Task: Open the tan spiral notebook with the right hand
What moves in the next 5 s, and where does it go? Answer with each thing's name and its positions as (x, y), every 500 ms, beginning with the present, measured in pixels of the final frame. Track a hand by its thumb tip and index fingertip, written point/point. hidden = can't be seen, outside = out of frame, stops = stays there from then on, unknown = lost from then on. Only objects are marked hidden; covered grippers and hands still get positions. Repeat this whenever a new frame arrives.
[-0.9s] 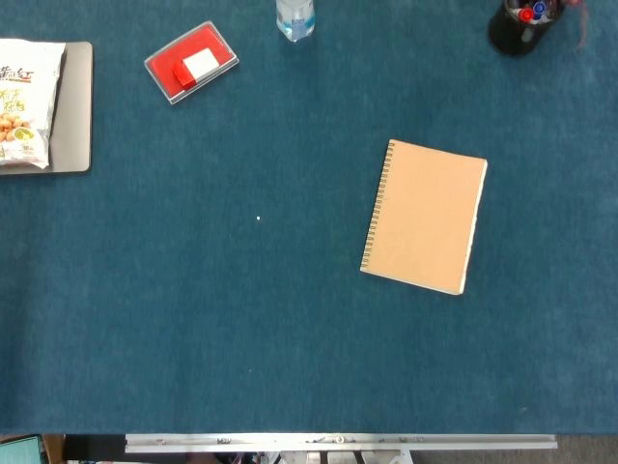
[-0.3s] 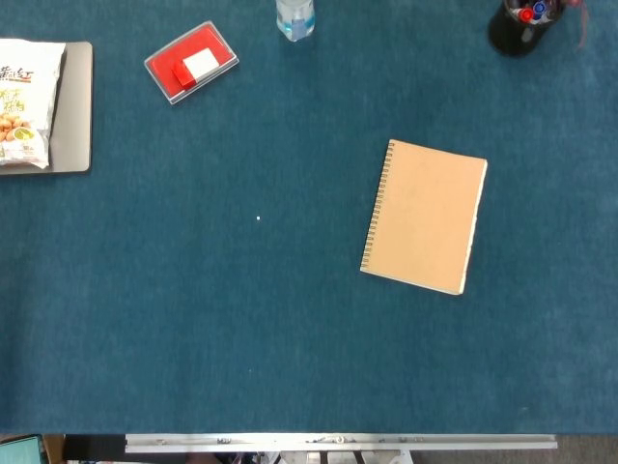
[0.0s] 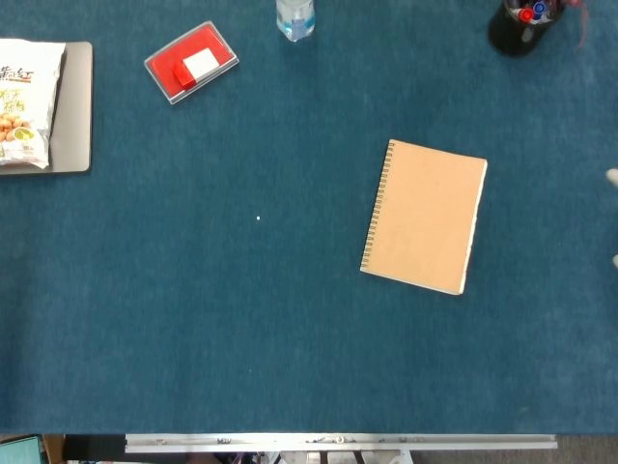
tan spiral notebook: (425, 216) (425, 216) (425, 216) (425, 216) (425, 216) (422, 214) (418, 211) (409, 208) (399, 204) (396, 202) (393, 201)
five-fingered robot hand: (615, 261)/(608, 174) (553, 248)/(517, 173) (509, 237)/(465, 171) (486, 236)/(442, 173) (479, 238)/(435, 175) (473, 236)/(430, 179) (467, 231)/(428, 178) (459, 226)/(423, 179) (447, 220)/(415, 180) (442, 214)/(413, 179) (438, 212)/(410, 180)

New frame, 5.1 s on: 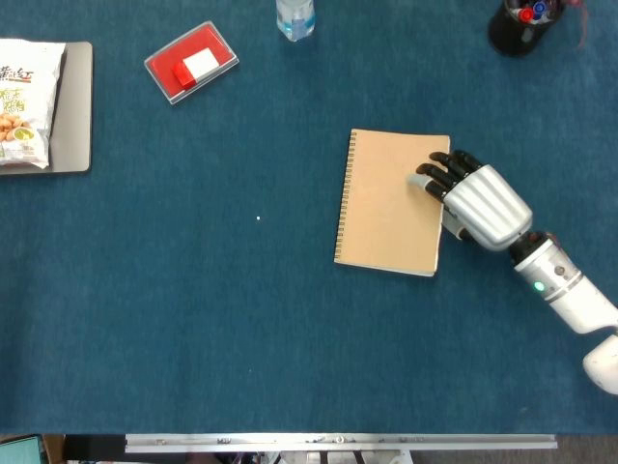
tan spiral notebook: (392, 201) (392, 201) (410, 203) (452, 209) (504, 242) (496, 235) (491, 227) (476, 218) (449, 214) stops
five-fingered robot hand: (437, 212)/(409, 180) (433, 209)/(414, 192) (448, 205)/(436, 193) (481, 204)/(471, 196) (513, 226)/(503, 221) (494, 210)/(483, 204) (481, 195)/(447, 174) (464, 192)/(404, 152) (441, 200)/(380, 151) (499, 215)/(452, 156) outside

